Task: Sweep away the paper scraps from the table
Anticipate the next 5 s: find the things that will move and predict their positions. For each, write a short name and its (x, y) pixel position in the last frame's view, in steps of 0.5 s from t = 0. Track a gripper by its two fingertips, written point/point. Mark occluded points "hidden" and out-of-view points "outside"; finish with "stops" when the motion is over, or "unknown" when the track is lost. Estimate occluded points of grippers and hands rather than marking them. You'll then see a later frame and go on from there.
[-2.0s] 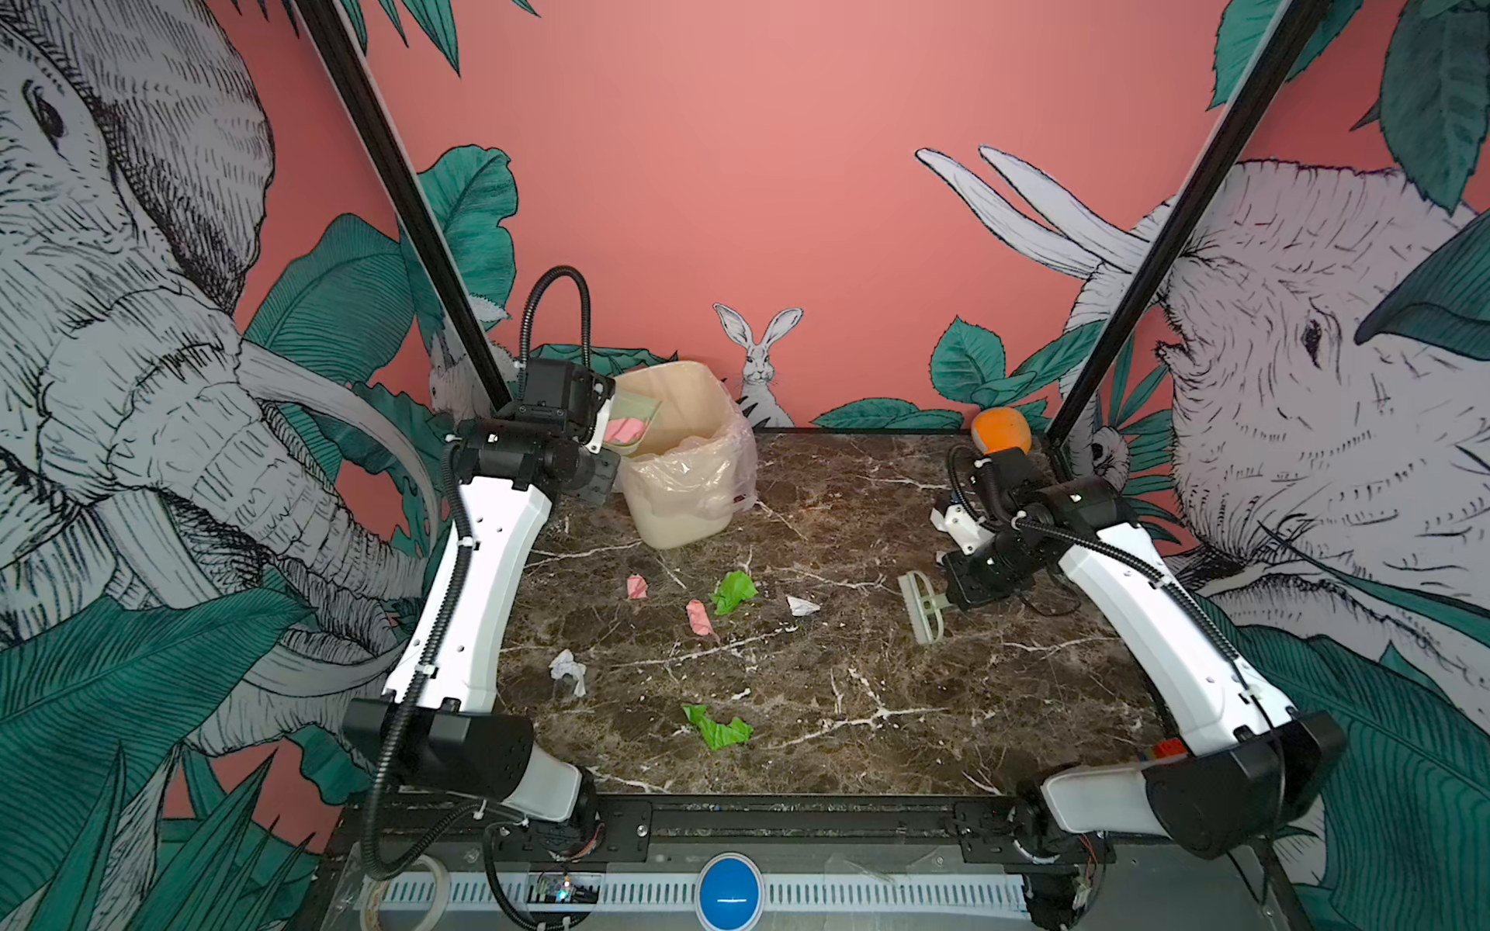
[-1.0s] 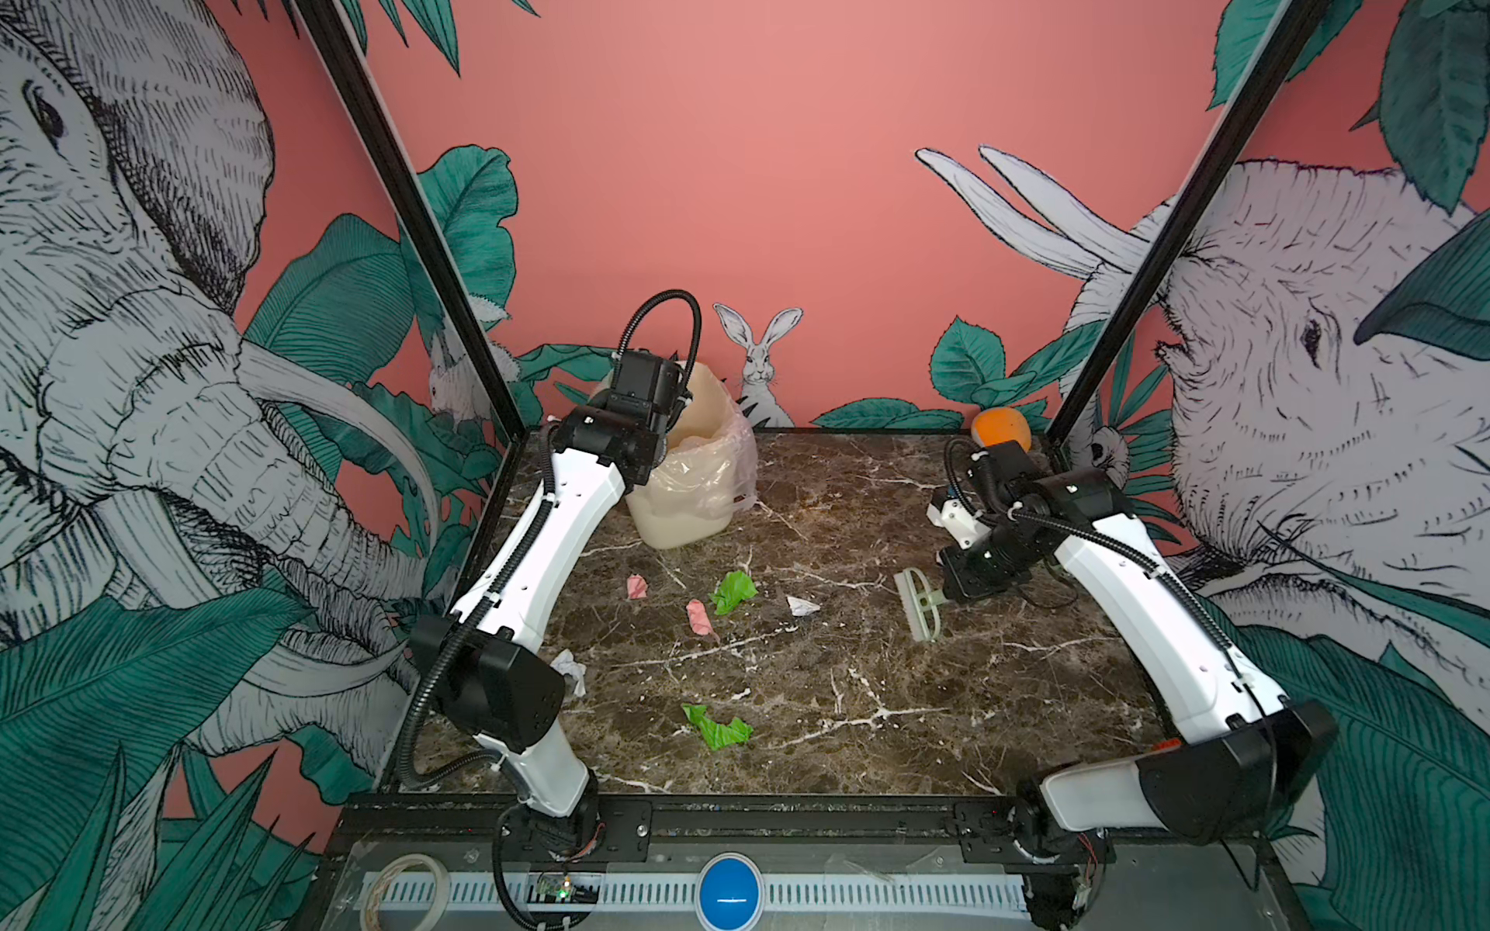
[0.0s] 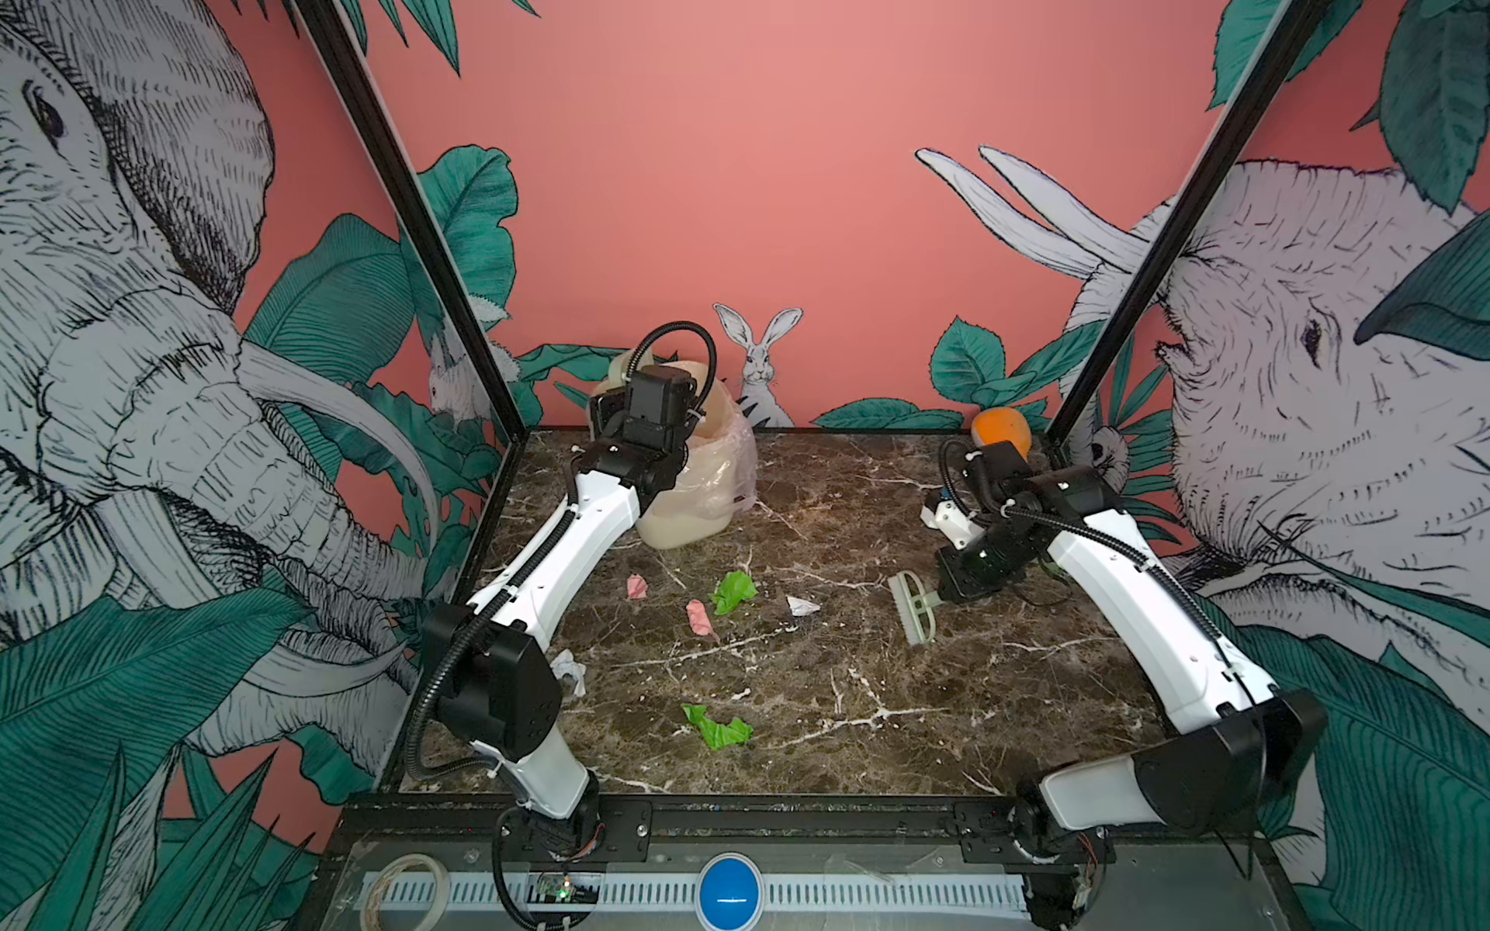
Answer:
pale green dustpan: (647, 386) (717, 394) (825, 499) (849, 582) (855, 606) (862, 630) (866, 643) (866, 638) (867, 634) (867, 624) (858, 593)
pale green hand brush: (922, 605) (950, 578) (981, 535) (980, 535) (970, 544) (959, 553) (943, 568) (921, 591) (910, 604) (937, 594) (961, 587)
crumpled white paper scrap: hidden hidden (947, 563) (946, 565) (937, 575) (927, 585) (915, 597) (898, 612) (883, 626) (878, 624) (868, 595)
robot's left gripper: (596, 402)/(597, 411) (676, 407)/(680, 416) (770, 543)/(775, 552) (800, 614)/(805, 622) (814, 639)/(818, 647) (815, 653)/(819, 662) (810, 653)/(815, 661) (811, 645)/(815, 654) (815, 645)/(820, 653) (810, 649)/(815, 657) (811, 617)/(816, 626)
robot's right gripper: (941, 594)/(942, 594) (964, 564)/(965, 564) (988, 530)/(989, 529) (985, 530)/(987, 529) (971, 545)/(972, 545) (944, 561)/(946, 561) (960, 556)/(961, 555) (934, 575)/(936, 574) (915, 593)/(916, 592) (956, 572)/(958, 572) (974, 587)/(976, 587)

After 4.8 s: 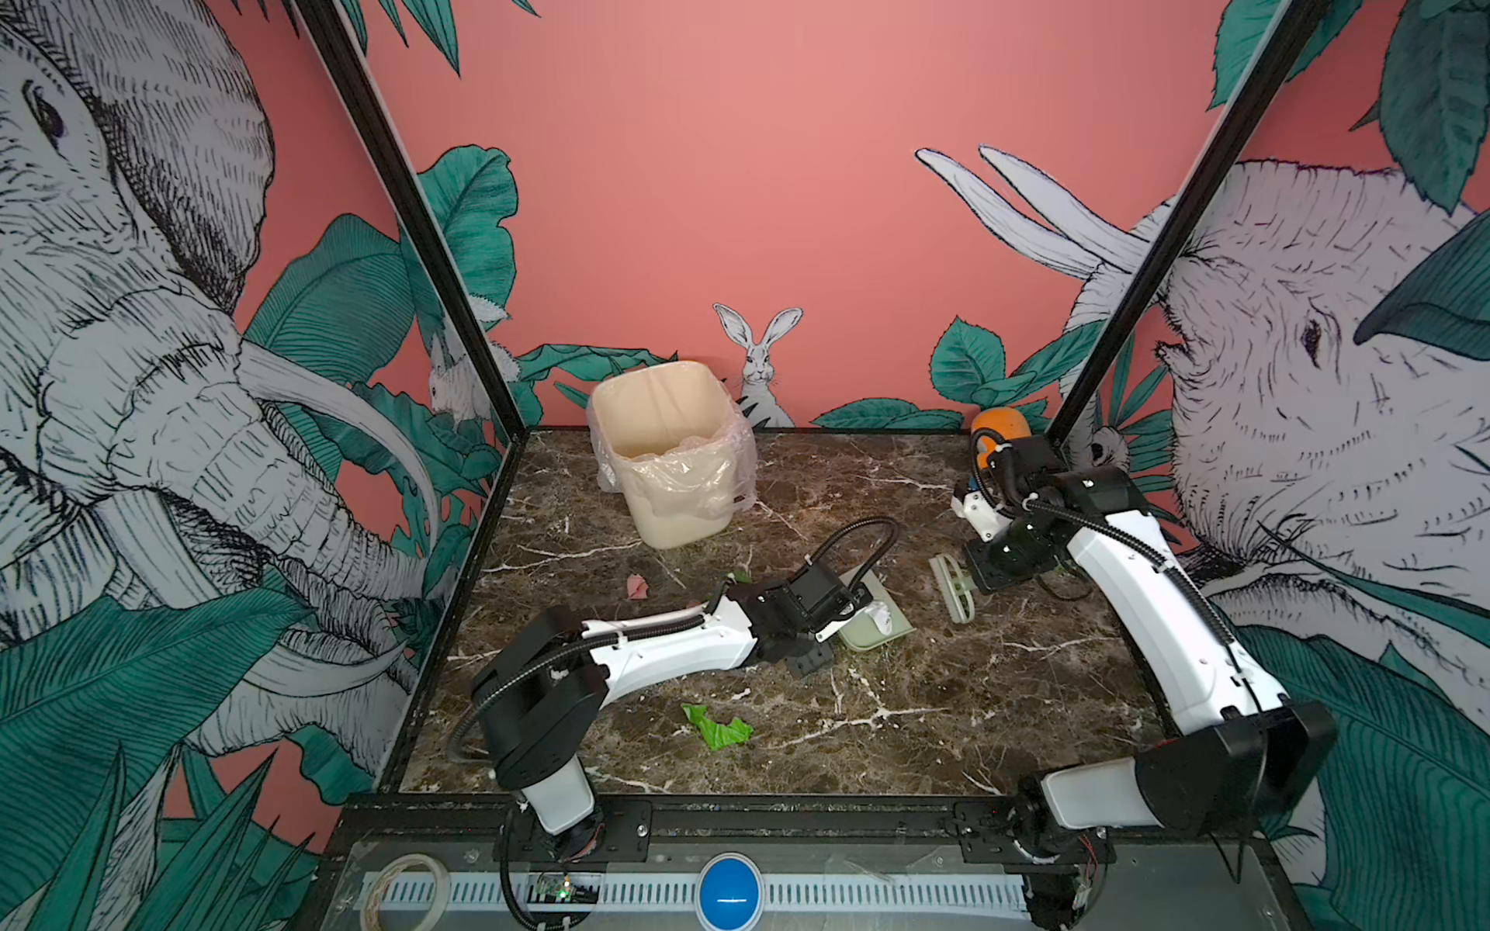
pale green dustpan: (866, 614) (845, 561) (791, 495) (715, 442) (643, 431) (632, 421) (629, 417) (640, 386) (642, 384) (671, 398) (710, 454)
pale green hand brush: (961, 584) (959, 591) (952, 584) (950, 582) (945, 573) (944, 576) (943, 578) (940, 579) (935, 582) (900, 590) (839, 588)
crumpled white paper scrap: (875, 617) (857, 563) (802, 499) (724, 442) (645, 428) (633, 422) (629, 419) hidden hidden hidden hidden
robot's left gripper: (811, 633)/(817, 642) (786, 592)/(793, 600) (741, 536)/(749, 543) (664, 493)/(674, 498) (600, 480)/(611, 483) (572, 451)/(582, 455) (588, 437)/(595, 445) (595, 423)/(599, 433) (596, 410)/(600, 419) (612, 418)/(620, 426) (660, 507)/(669, 514)
robot's right gripper: (974, 581)/(976, 580) (974, 586)/(976, 585) (968, 580)/(970, 580) (968, 579)/(970, 579) (964, 570)/(966, 569) (963, 572)/(964, 572) (963, 574)/(964, 574) (960, 572)/(961, 572) (957, 574)/(959, 574) (935, 579)/(936, 579) (849, 587)/(850, 587)

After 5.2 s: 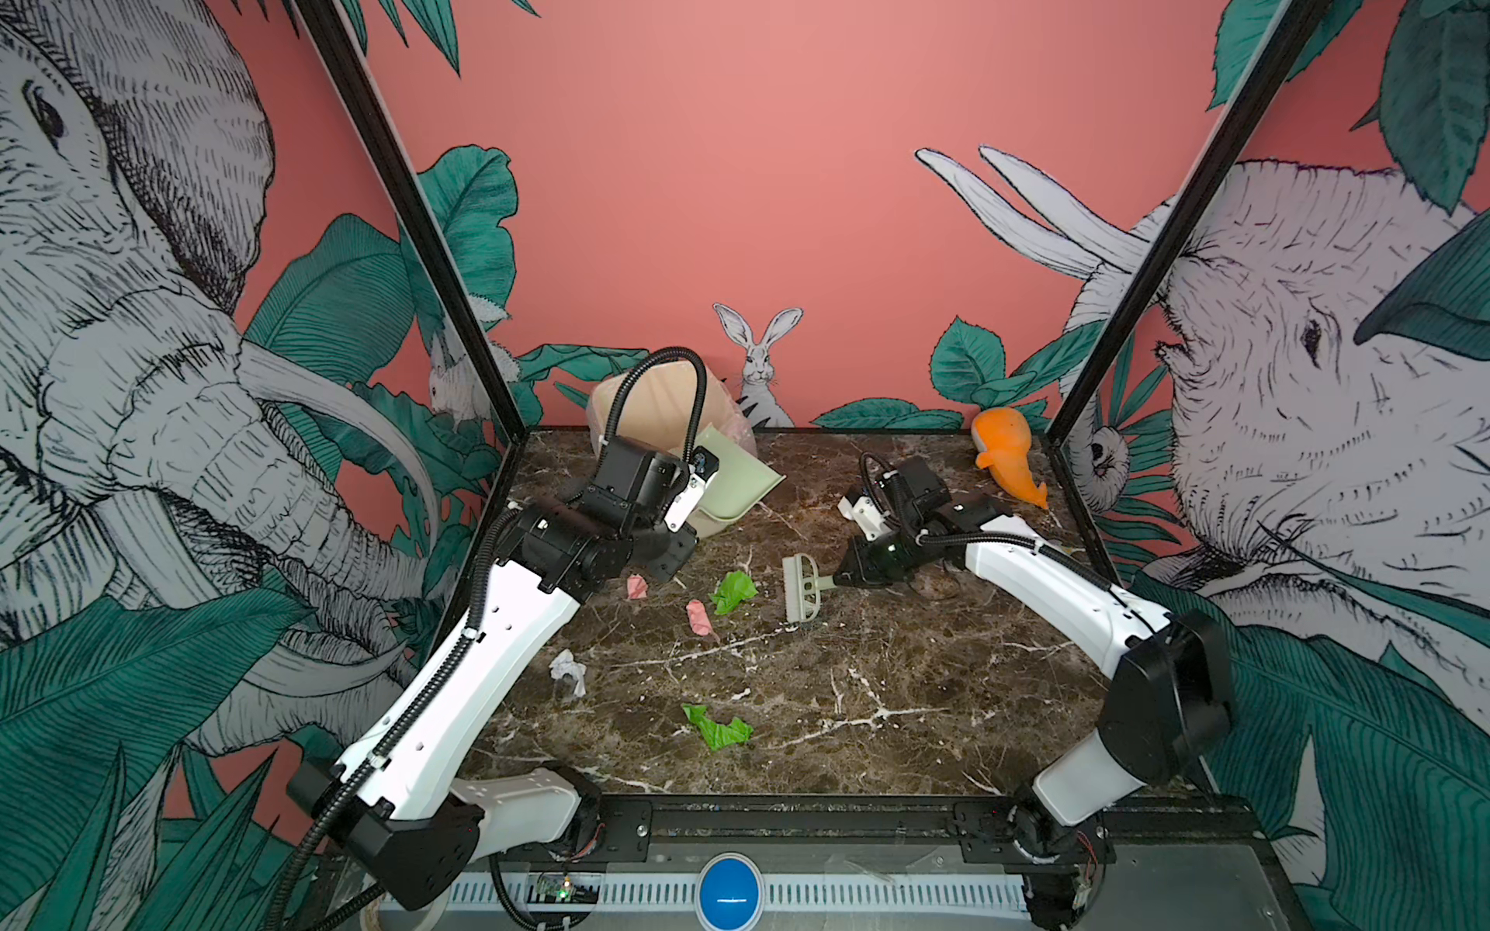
pale green dustpan: (724, 484) (753, 524) (783, 563) (812, 603) (833, 655) (843, 675) stops
pale green hand brush: (812, 584) (849, 600) (886, 615) (922, 631) (955, 626) (945, 628) (927, 628) (910, 627) (908, 621) (917, 619) (898, 630)
triangular white paper scrap: (803, 605) (836, 621) (868, 636) (901, 652) (903, 652) (903, 652) (903, 652) (898, 653) (889, 654) (889, 654) (879, 659)
robot's left gripper: (673, 528)/(682, 535) (696, 556)/(704, 562) (732, 595)/(740, 602) (762, 636)/(769, 644) (781, 672)/(786, 681) (789, 675)/(793, 685) stops
robot's right gripper: (834, 579)/(835, 580) (839, 597)/(840, 597) (911, 627)/(912, 627) (945, 623)/(947, 623) (972, 617)/(973, 617) (954, 614)/(955, 614) (934, 615)/(936, 614) (915, 613)/(917, 612) (918, 604)/(919, 603) (923, 609)/(924, 608) (903, 619)/(904, 619)

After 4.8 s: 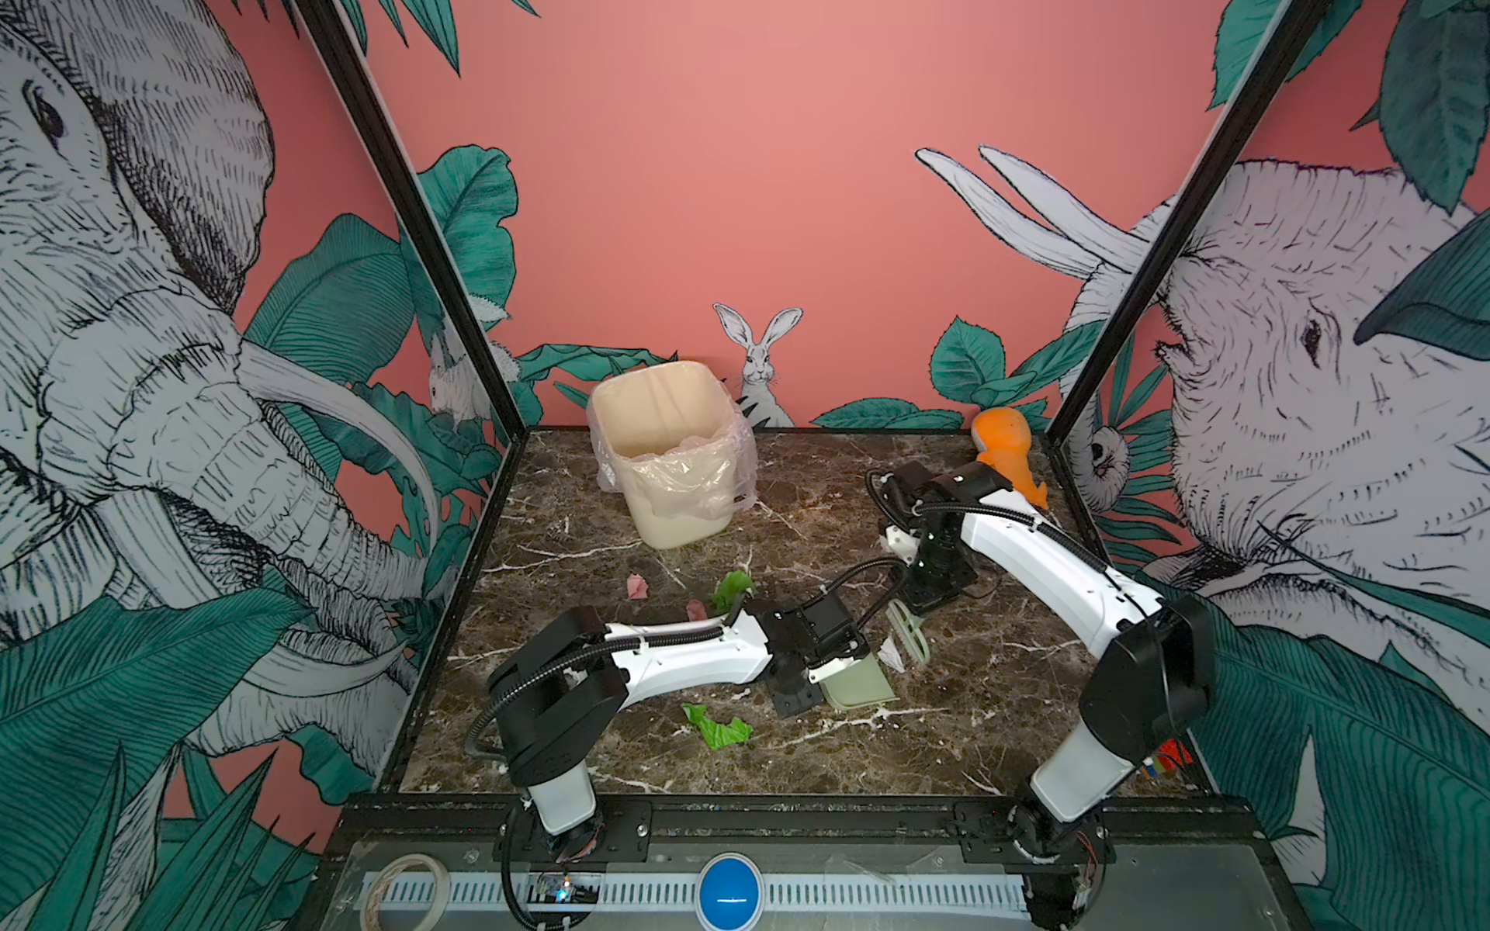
pale green dustpan: (852, 680) (854, 676) (853, 670) (851, 639) (826, 559) (762, 475) (695, 431) (642, 408) hidden hidden (645, 391)
pale green hand brush: (913, 626) (876, 636) (899, 615) (931, 601) (930, 605) (925, 609) stops
triangular white paper scrap: (889, 654) (862, 668) (853, 673) (848, 652) (823, 577) (761, 498) (693, 449) (639, 422) hidden hidden hidden
robot's left gripper: (795, 684)/(799, 694) (797, 683)/(801, 693) (798, 681)/(802, 691) (793, 656)/(798, 665) (764, 589)/(771, 597) (707, 514)/(715, 521) (625, 468)/(635, 473) (591, 445)/(601, 450) (590, 434)/(597, 442) (598, 430)/(602, 439) (601, 413)/(603, 422)
robot's right gripper: (917, 614)/(918, 613) (876, 621)/(877, 621) (907, 599)/(909, 599) (951, 595)/(953, 595) (950, 599)/(951, 599) stops

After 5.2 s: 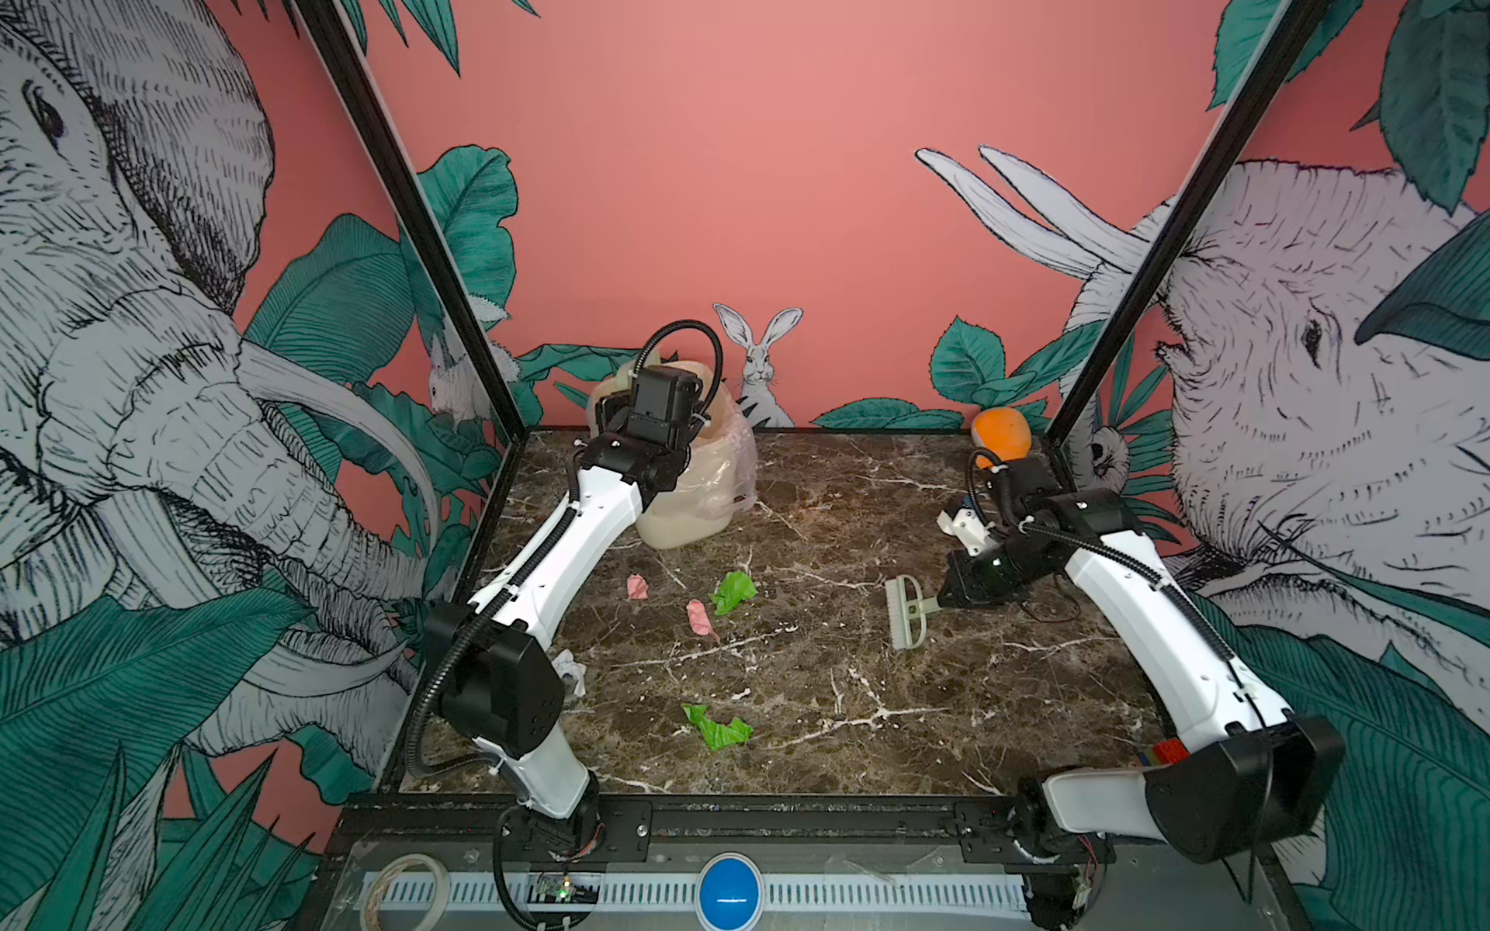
pale green dustpan: (649, 386) (654, 377) (656, 370) (683, 382) (687, 425) (693, 461) (709, 488) (742, 539) (776, 605) (810, 671) (821, 688)
pale green hand brush: (917, 607) (913, 607) (908, 605) (828, 643) (749, 694) (716, 722) (793, 701) (872, 679) (904, 658) (936, 637) (934, 635)
green paper scrap: (717, 729) (717, 729) (717, 729) (717, 729) (717, 729) (734, 722) (802, 701) (868, 684) (874, 678) stops
robot's left gripper: (603, 407)/(604, 417) (607, 388)/(607, 397) (608, 390)/(610, 399) (645, 445)/(652, 453) (651, 495)/(660, 502) (640, 516)/(649, 523) (652, 533)/(661, 540) (695, 577)/(702, 585) (735, 646)/(740, 655) (752, 686)/(757, 695) (762, 696)/(766, 705)
robot's right gripper: (940, 601)/(942, 601) (938, 600)/(939, 600) (932, 597)/(933, 597) (839, 636)/(840, 636) (755, 684)/(756, 684) (739, 703)/(740, 702) (824, 678)/(825, 678) (906, 671)/(907, 671) (946, 638)/(947, 638) (948, 624)/(950, 624) (942, 622)/(943, 622)

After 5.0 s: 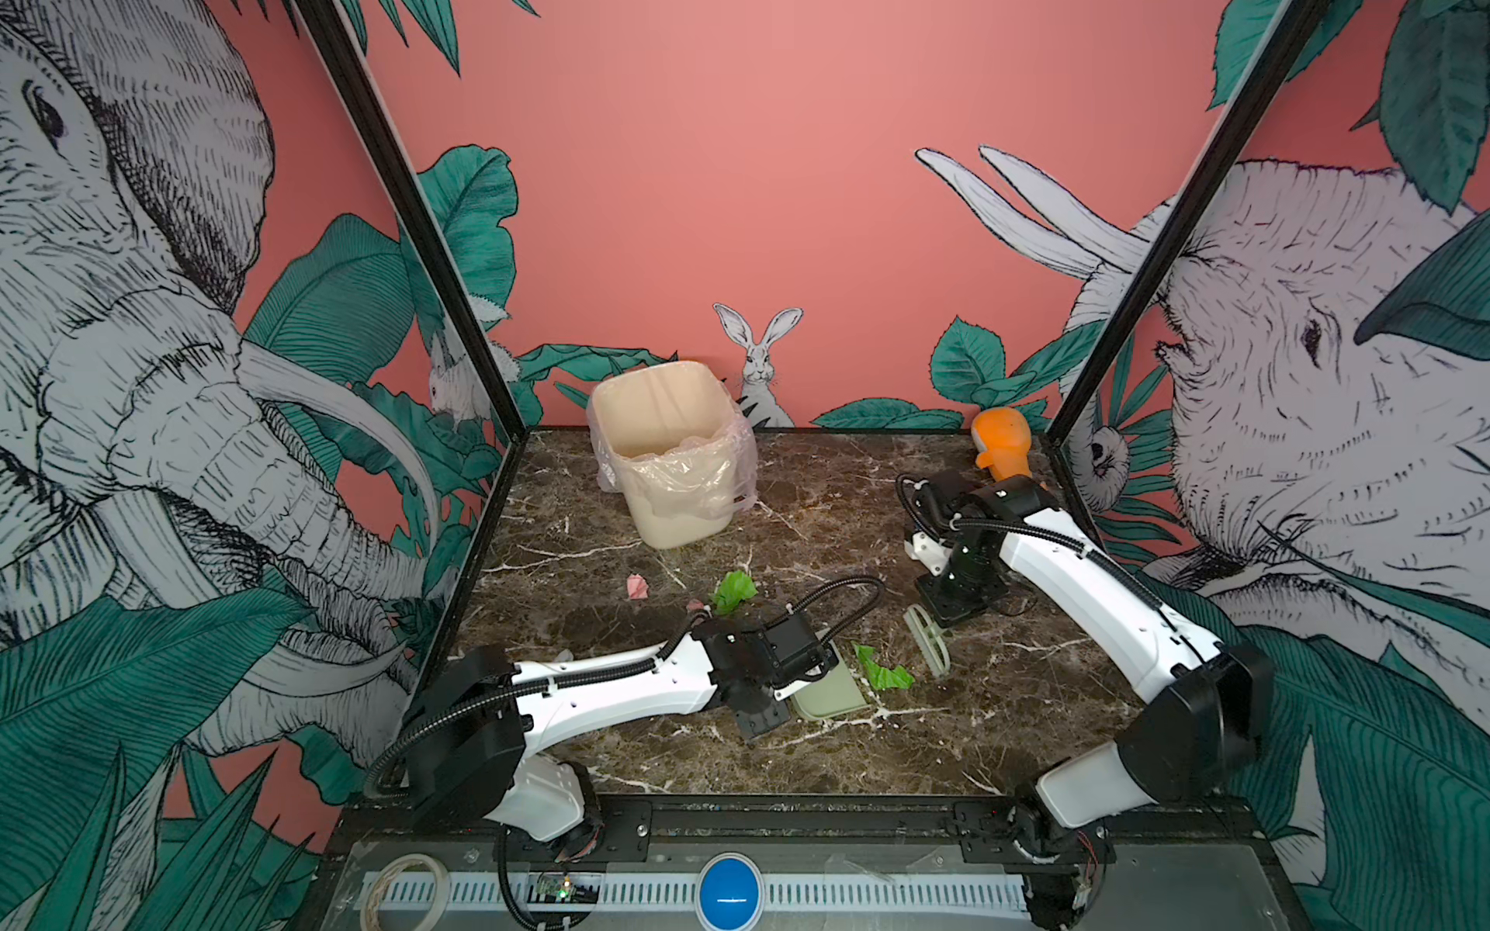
pale green dustpan: (822, 689) (827, 694) (827, 694) (828, 695) (829, 696) (831, 694) (831, 668) (822, 584) (754, 489) (663, 442) (643, 423)
pale green hand brush: (934, 635) (908, 645) (891, 650) (874, 656) (857, 661) (854, 647) (915, 617) (920, 633) stops
green paper scrap: (880, 670) (878, 670) (865, 677) (853, 684) (841, 691) (834, 696) (834, 675) (824, 596) (754, 500) (663, 449) (643, 426)
robot's left gripper: (763, 696)/(767, 706) (769, 701)/(773, 711) (767, 706)/(771, 716) (769, 707)/(774, 716) (768, 707)/(773, 717) (773, 705)/(777, 714) (771, 686)/(777, 695) (757, 618)/(765, 626) (692, 538)/(702, 545) (615, 495)/(625, 499) (584, 458)/(594, 462)
robot's right gripper: (941, 622)/(942, 622) (914, 632)/(916, 631) (882, 636)/(883, 636) (899, 625)/(900, 624) (866, 643)/(867, 642) (877, 633)/(878, 632) (936, 611)/(938, 611) (945, 625)/(946, 625) stops

